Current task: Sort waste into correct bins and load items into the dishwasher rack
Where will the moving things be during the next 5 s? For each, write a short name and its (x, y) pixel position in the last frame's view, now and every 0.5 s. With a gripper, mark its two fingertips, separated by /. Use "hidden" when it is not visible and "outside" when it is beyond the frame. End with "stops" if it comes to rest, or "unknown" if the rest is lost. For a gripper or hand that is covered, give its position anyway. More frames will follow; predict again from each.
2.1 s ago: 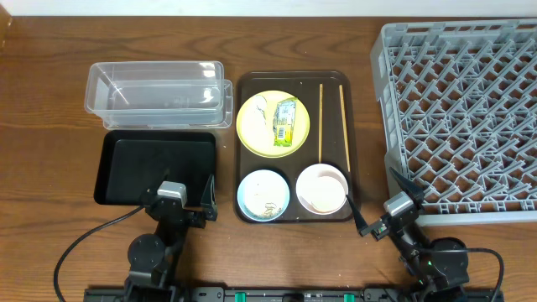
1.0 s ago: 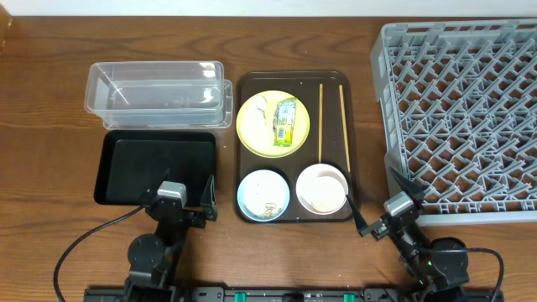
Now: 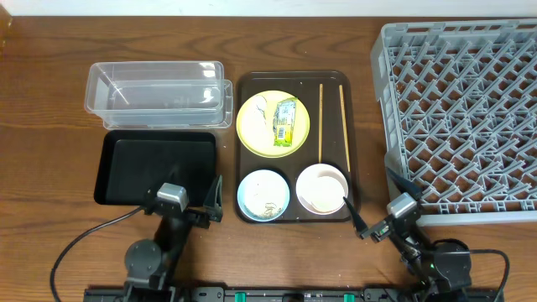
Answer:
white cup: (326, 193) (326, 193) (326, 193) (326, 193) (326, 193) (316, 178) (299, 152) (298, 149) (322, 138) (378, 142) (414, 161)
robot's left gripper: (180, 160)/(223, 176) (181, 150)/(225, 168) (223, 144)/(257, 150) (298, 175)/(323, 184) (314, 183)/(322, 186) (312, 172)/(313, 173) (277, 139)/(277, 139) (280, 148)/(280, 148) stops
robot's right gripper: (345, 198)/(384, 170) (355, 191)/(395, 166) (343, 158)/(383, 143) (379, 143)/(419, 158) (378, 149)/(418, 164) (377, 149)/(419, 162) (331, 165)/(351, 133) (296, 174)/(306, 142) (307, 163)/(316, 141) (368, 147)/(387, 141) (435, 172)/(462, 185)

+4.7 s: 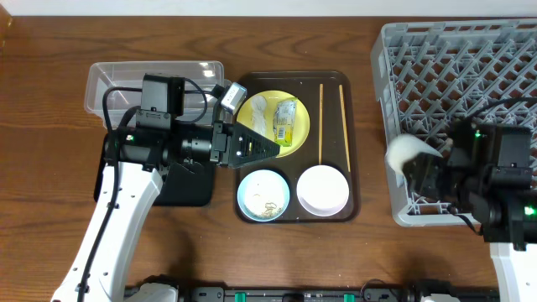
white cup: (411, 156) (416, 165) (420, 170) stops
crumpled white napkin: (258, 116) (258, 116) (258, 116) (258, 116) hidden hidden hidden hidden (194, 101) (194, 101) hidden
yellow-green snack wrapper: (284, 122) (284, 122) (284, 122) (284, 122) (284, 122) (284, 122) (284, 122) (284, 122) (284, 122) hidden (206, 109)
robot's left gripper: (280, 148)/(280, 150) (279, 147)/(280, 149) (279, 145)/(282, 147) (264, 142)/(288, 145) (255, 102)/(278, 104) (264, 116)/(271, 117) (237, 76)/(237, 76) (214, 77)/(240, 76) (280, 112)/(301, 117) (289, 117)/(290, 117) (209, 73)/(222, 72)
robot's right gripper: (402, 164)/(427, 170) (431, 168)/(458, 181) (412, 158)/(446, 175) (377, 139)/(408, 146) (360, 144)/(391, 147) stops

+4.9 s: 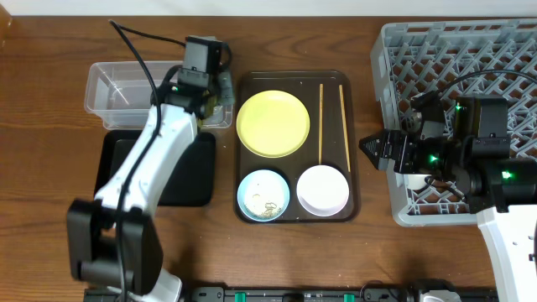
yellow-green snack wrapper: (206, 109) hidden hidden (201, 97) stops
blue bowl: (263, 195) (263, 195) (263, 195) (263, 195) (260, 192) (239, 185) (204, 177) (198, 169) (192, 161) (186, 154) (190, 155)
rice and food scraps: (264, 199) (264, 199) (264, 199) (264, 199) (261, 196) (239, 190) (203, 183) (195, 180) (187, 178) (180, 176) (180, 176)
robot's left gripper: (219, 71)/(225, 70) (197, 83)/(228, 81) (249, 145)/(276, 150) (284, 167)/(303, 167) (296, 178)/(297, 178) (288, 181)/(289, 181) (226, 154)/(227, 154) (184, 132)/(185, 131) (175, 138)/(175, 138) stops

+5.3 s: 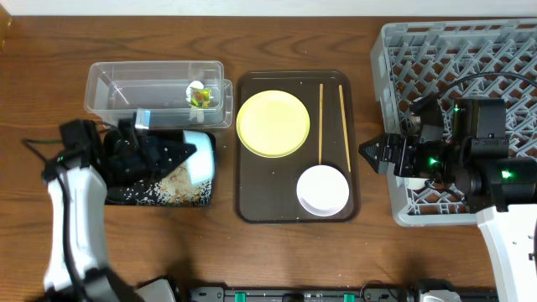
blue bowl: (198, 158) (206, 169) (228, 177) (252, 186) (263, 190) stops
robot's left gripper: (191, 139)/(191, 138) (211, 147)/(211, 146) (290, 180)/(291, 180) (269, 169)/(300, 175) (235, 138)/(275, 149) (228, 136)/(271, 151) (171, 130)/(218, 133) (133, 161)/(178, 156) (139, 169)/(180, 163) stops
robot's right gripper: (361, 148)/(395, 153) (361, 149)/(395, 153) (361, 149)/(396, 153) (362, 148)/(398, 153) (365, 147)/(402, 152) (365, 147)/(403, 152) (365, 147)/(403, 152) (365, 147)/(403, 152) (365, 147)/(403, 152) (365, 147)/(403, 152) (351, 132)/(388, 137)

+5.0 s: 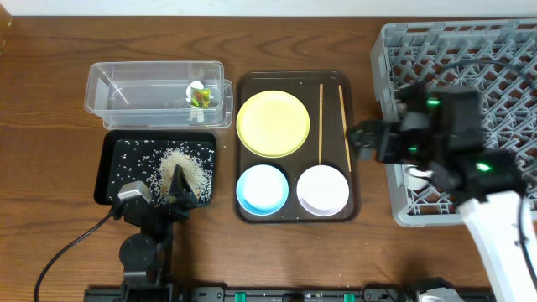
wooden chopstick: (321, 123) (321, 123) (321, 123) (326, 126) (353, 112) (394, 84) (405, 78) hidden hidden hidden hidden
wooden chopstick: (345, 128) (345, 128) (345, 128) (345, 128) (345, 128) (345, 128) (345, 128) (345, 128) (344, 129) (347, 119) (382, 81)
robot's right gripper: (345, 134)/(383, 138) (325, 118)/(342, 119) (322, 126)/(335, 127) (332, 132)/(337, 132) (338, 126)/(338, 126) (409, 86)/(409, 86) (398, 90)/(416, 89) (344, 125)/(360, 123) (337, 132)/(349, 131) (337, 135)/(337, 135) (411, 81)/(411, 81)

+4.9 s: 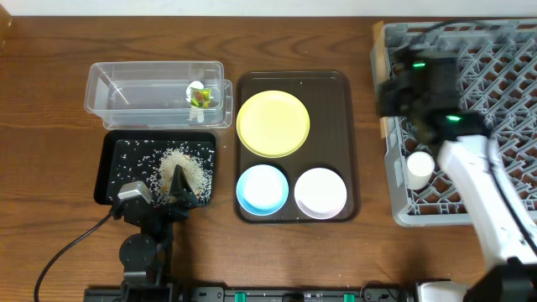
wooden chopstick: (381, 80) (387, 87) (393, 94) (399, 101) stops
pale pink bowl: (321, 193) (321, 193) (321, 193) (321, 193) (325, 190) (366, 149) (433, 96) (461, 102) (437, 119) (421, 128) (419, 128)
robot's right gripper: (387, 85)/(387, 85) (405, 90)/(415, 90) (356, 132)/(371, 129) (340, 186)/(353, 186) (346, 187)/(346, 187) (388, 148)/(388, 148) (485, 110)/(485, 110) (469, 109)/(469, 109) (427, 116)/(438, 115) (346, 127)/(367, 122) (277, 194)/(291, 189)

